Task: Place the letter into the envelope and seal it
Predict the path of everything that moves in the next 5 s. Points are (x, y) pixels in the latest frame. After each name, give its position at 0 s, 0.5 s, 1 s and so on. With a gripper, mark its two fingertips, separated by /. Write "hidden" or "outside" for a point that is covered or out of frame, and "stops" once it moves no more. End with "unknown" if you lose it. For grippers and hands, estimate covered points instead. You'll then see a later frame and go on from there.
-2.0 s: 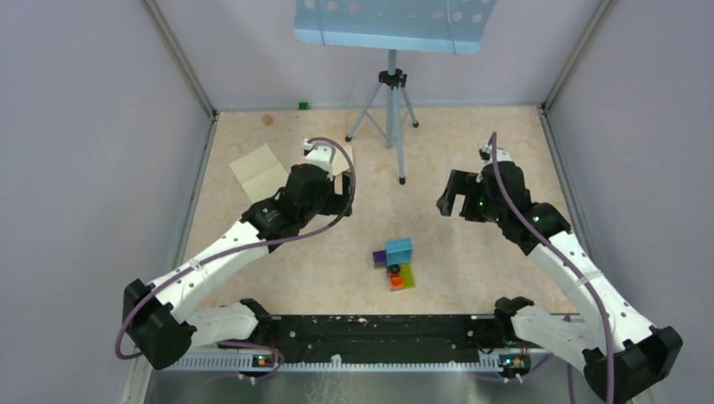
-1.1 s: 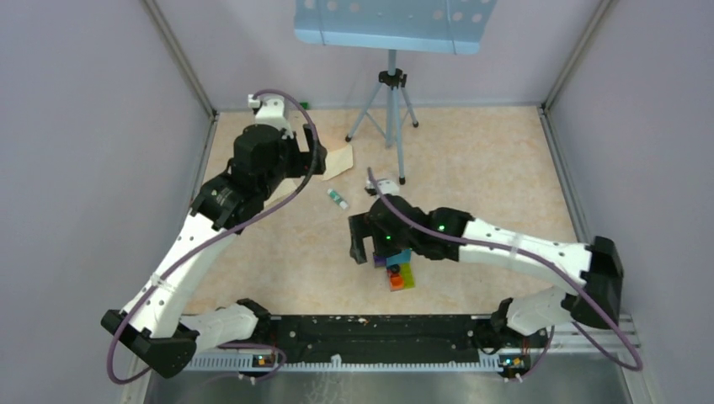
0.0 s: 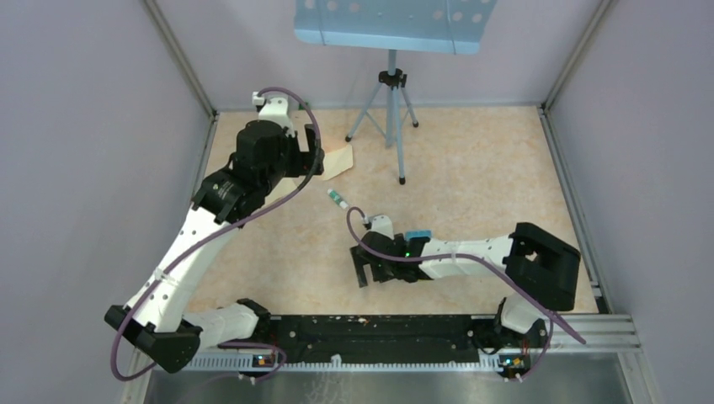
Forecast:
cream paper letter: (263, 176) (263, 176) (263, 176) (263, 176) (263, 176) (263, 176) (271, 188) (306, 231) (325, 265) stops
multicoloured toy brick cluster: (414, 253) (463, 243) (493, 247) (511, 250) stops
robot's left gripper: (285, 153)/(321, 152) (290, 155)/(325, 155) (299, 162)/(332, 163) (288, 180)/(319, 172) (253, 178)/(276, 158) (264, 188)/(284, 169) (273, 202)/(291, 181) (307, 248)/(329, 229) (313, 278)/(343, 267) (282, 262)/(311, 249) (293, 271)/(320, 259)
robot's right gripper: (361, 276)/(391, 267) (406, 247)/(437, 248) (448, 245)/(479, 255) (423, 218)/(455, 224) (403, 220)/(433, 222) (400, 222)/(429, 221) (399, 223)/(428, 221) (401, 233)/(429, 232) (391, 241)/(417, 241) (357, 252)/(377, 255) (346, 259)/(364, 264)

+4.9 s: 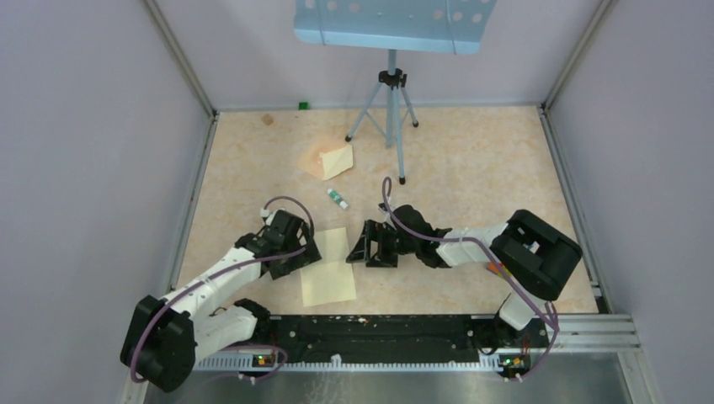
cream paper letter: (326, 267) (340, 266) (348, 264) (348, 264) (349, 264) (352, 263) (353, 263) (354, 259) (358, 235) (361, 195) (357, 187)
robot's left gripper: (290, 271)/(318, 259) (315, 266)/(339, 252) (316, 261)/(340, 250) (326, 259)/(334, 256) (323, 265)/(330, 262) (325, 263)/(332, 260) (326, 264)/(336, 259) (326, 260)/(338, 255) (325, 239)/(344, 223) (337, 215)/(349, 192) (343, 201)/(346, 174)
robot's right gripper: (347, 260)/(365, 264) (357, 254)/(372, 260) (369, 250)/(381, 257) (369, 252)/(380, 258) (366, 254)/(376, 260) (364, 255)/(374, 261) (365, 253)/(369, 257) (363, 244)/(366, 246) (365, 223)/(365, 223) (371, 186)/(371, 186) (365, 191)/(365, 191)

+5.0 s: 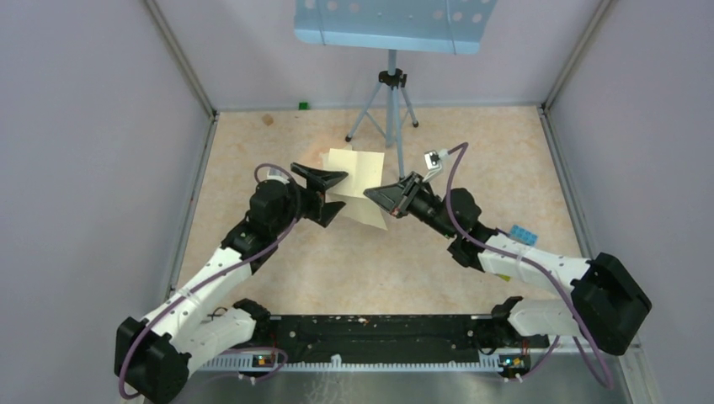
cream paper letter: (357, 186) (357, 173) (363, 177) (365, 171) (367, 163) (370, 161) (375, 164) (380, 168) (385, 172) (376, 179) (378, 182)
robot's left gripper: (343, 200)/(345, 173) (343, 185)/(343, 173) (344, 177)/(344, 176) (340, 171)/(340, 171) (343, 159)/(343, 159) (346, 156)/(346, 156) (348, 169)/(348, 169) (336, 171)/(347, 162) (315, 165)/(332, 155) (342, 165)/(354, 163) (361, 168)/(369, 171)
robot's right gripper: (365, 190)/(365, 190) (364, 190)/(364, 190) (368, 191)/(368, 191) (374, 200)/(391, 205) (383, 184)/(397, 196) (379, 172)/(385, 185) (381, 171)/(382, 174) (382, 172)/(382, 172) (402, 173)/(402, 173) (390, 178)/(390, 177) (382, 179)/(382, 179)

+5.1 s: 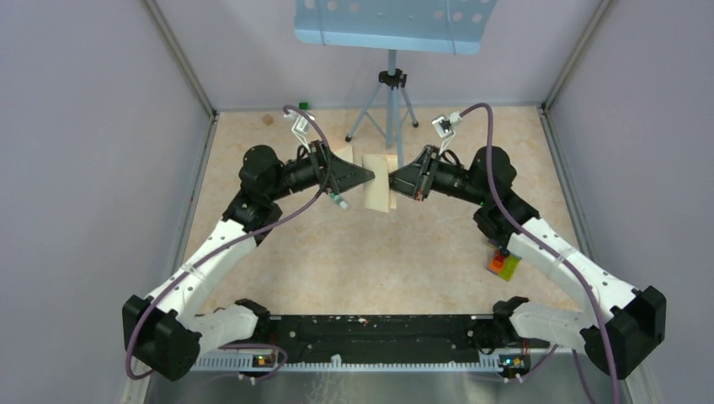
cream paper letter: (379, 183) (377, 184) (375, 183) (375, 181) (378, 184) (381, 183) (399, 187) (417, 193) (422, 194) stops
robot's left gripper: (365, 169)/(373, 172) (372, 169)/(374, 170) (373, 171)/(373, 171) (368, 165)/(368, 165) (375, 170)/(375, 170) (377, 169)/(377, 170) (345, 158)/(368, 156) (337, 166)/(362, 175) (341, 165)/(357, 176) (338, 160)/(349, 169) (336, 162)/(336, 163)
robot's right gripper: (378, 179)/(378, 179) (374, 182)/(375, 182) (374, 182)/(374, 182) (401, 185)/(406, 181) (379, 194)/(382, 190) (380, 187)/(380, 187) (403, 189)/(403, 189) (419, 197)/(419, 197) stops

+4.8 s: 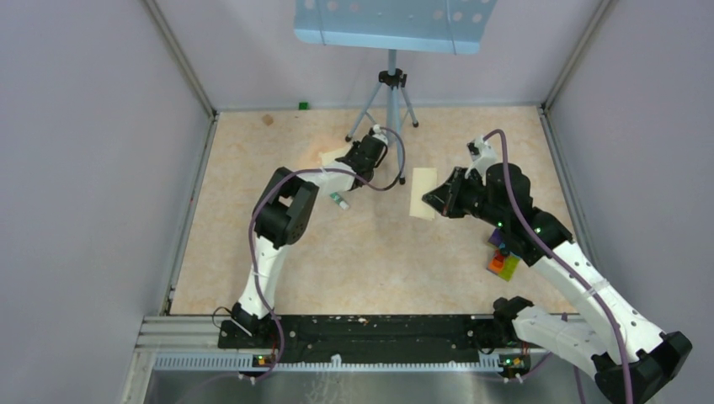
cream paper letter: (423, 193) (423, 193) (424, 195) (430, 201) (437, 207) (425, 223) (403, 248) (403, 259) (405, 264) stops
peach envelope: (327, 158) (318, 158) (308, 217) (335, 258) (374, 268) (383, 267) stops
robot's left gripper: (340, 163)/(343, 165) (318, 161)/(318, 161) (301, 211)/(301, 211) (356, 262)/(356, 262) (392, 262)/(398, 262) (360, 243)/(385, 243) (358, 254)/(358, 254) (355, 266)/(355, 266) stops
robot's right gripper: (424, 196)/(424, 196) (424, 196)/(424, 196) (424, 197)/(425, 197) (428, 203)/(428, 203) (438, 211)/(438, 211) (429, 219)/(429, 219) (402, 252)/(402, 252) (403, 260)/(403, 260) (410, 265)/(410, 265) (410, 268)/(410, 268) (404, 268)/(404, 268)

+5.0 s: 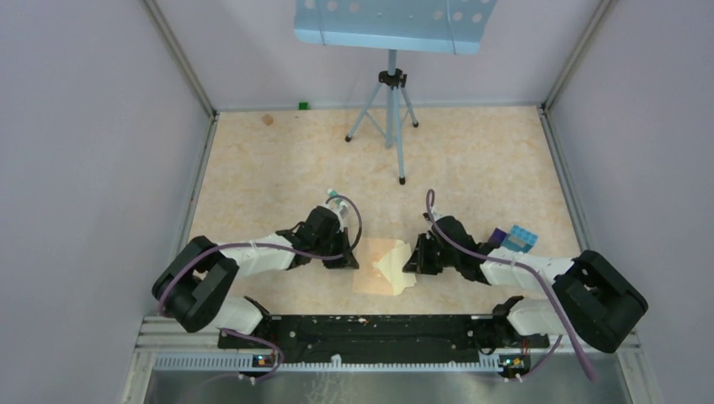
cream paper letter: (400, 264) (392, 264) (392, 264) (392, 263) (389, 264) (385, 265) (383, 265) stops
robot's right gripper: (404, 268)/(404, 268) (398, 267)/(398, 267) (397, 261)/(404, 262) (403, 261)/(403, 261) (399, 261)/(399, 261) (392, 263)/(392, 263) (389, 263)/(389, 263) (385, 264)/(385, 264) stops

